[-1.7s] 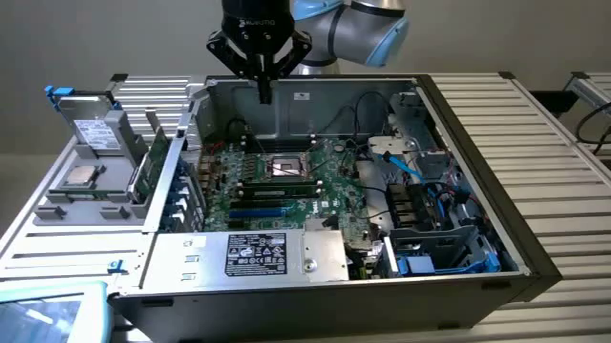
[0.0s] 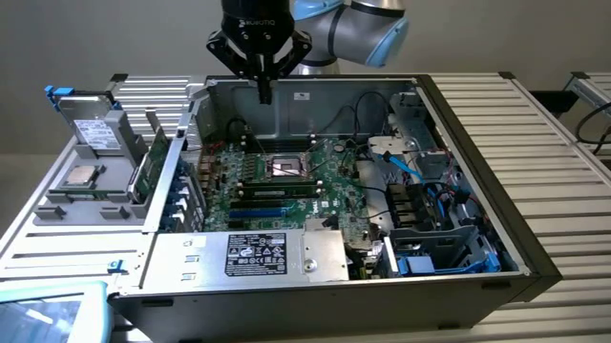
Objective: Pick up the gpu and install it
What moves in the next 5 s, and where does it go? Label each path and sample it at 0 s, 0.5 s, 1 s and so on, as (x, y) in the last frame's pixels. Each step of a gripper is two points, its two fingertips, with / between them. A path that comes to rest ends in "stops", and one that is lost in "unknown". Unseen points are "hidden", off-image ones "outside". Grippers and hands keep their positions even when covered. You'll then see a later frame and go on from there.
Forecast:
gripper: (266, 100)/(265, 100) (263, 100)/(261, 100) (262, 100)/(250, 100) (253, 100)/(242, 100) (243, 100)/(231, 100) (236, 100)/(224, 100) (235, 100)/(223, 100) (235, 100)/(223, 100) (235, 100)/(223, 100) (232, 100)/(220, 100) (229, 100)/(217, 100)

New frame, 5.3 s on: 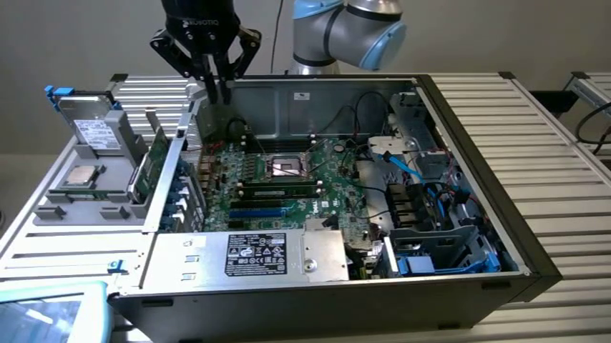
gripper: (227, 100)/(215, 100) (225, 100)/(213, 100) (222, 101)/(210, 100) (210, 101)/(198, 100) (194, 100)/(182, 100) (178, 99)/(167, 99) (162, 98)/(151, 98) (147, 97)/(135, 97) (137, 96)/(115, 96) (124, 96)/(102, 96) (122, 96)/(100, 96)

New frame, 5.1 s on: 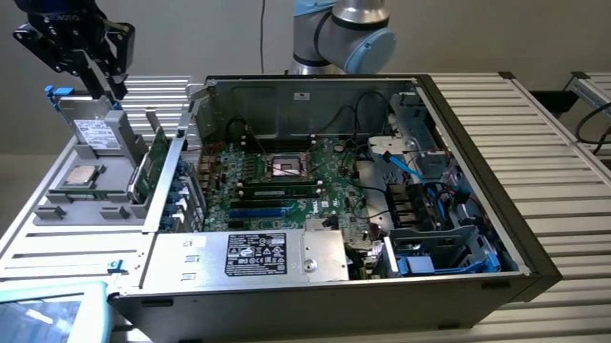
gripper: (121, 96)/(100, 96) (117, 96)/(96, 96) (114, 96)/(93, 96) (114, 96)/(93, 96) (114, 96)/(93, 96) (115, 97)/(93, 97) (117, 102)/(96, 102) (120, 107)/(99, 107) (122, 112)/(101, 112) (124, 117)/(104, 117) (126, 122)/(106, 122)

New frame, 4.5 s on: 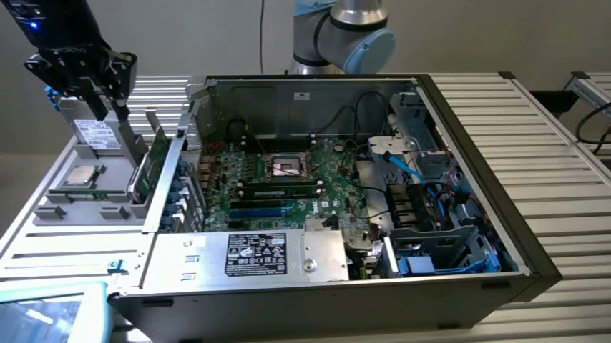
gripper: (124, 117)/(104, 117) (126, 122)/(106, 122) (129, 126)/(109, 126) (131, 131)/(111, 131) (133, 135)/(114, 135) (137, 139)/(118, 139) (140, 143)/(122, 143) (142, 147)/(124, 147) (144, 151)/(126, 151) (146, 155)/(129, 155) (148, 159)/(131, 159)

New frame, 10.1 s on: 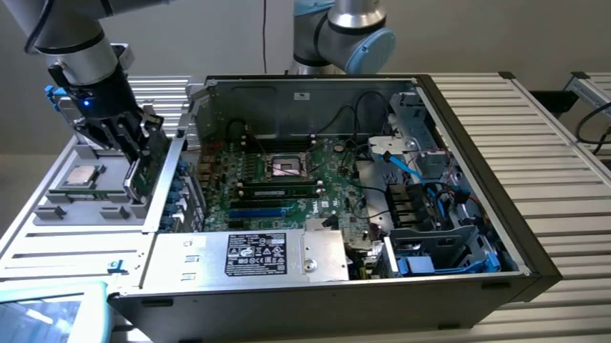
green graphics card: (146, 163) (144, 159) (141, 155) (139, 151) (137, 146) (135, 142) (133, 138) (129, 132) (125, 124) (119, 116) (115, 108)
gripper: (147, 163)/(137, 163) (145, 159)/(135, 159) (143, 154)/(132, 154) (140, 149)/(129, 149) (137, 143)/(126, 143) (135, 140)/(124, 140) (133, 136)/(122, 136) (129, 130)/(118, 130) (125, 122)/(113, 122) (120, 113)/(108, 113) (116, 105)/(103, 105)

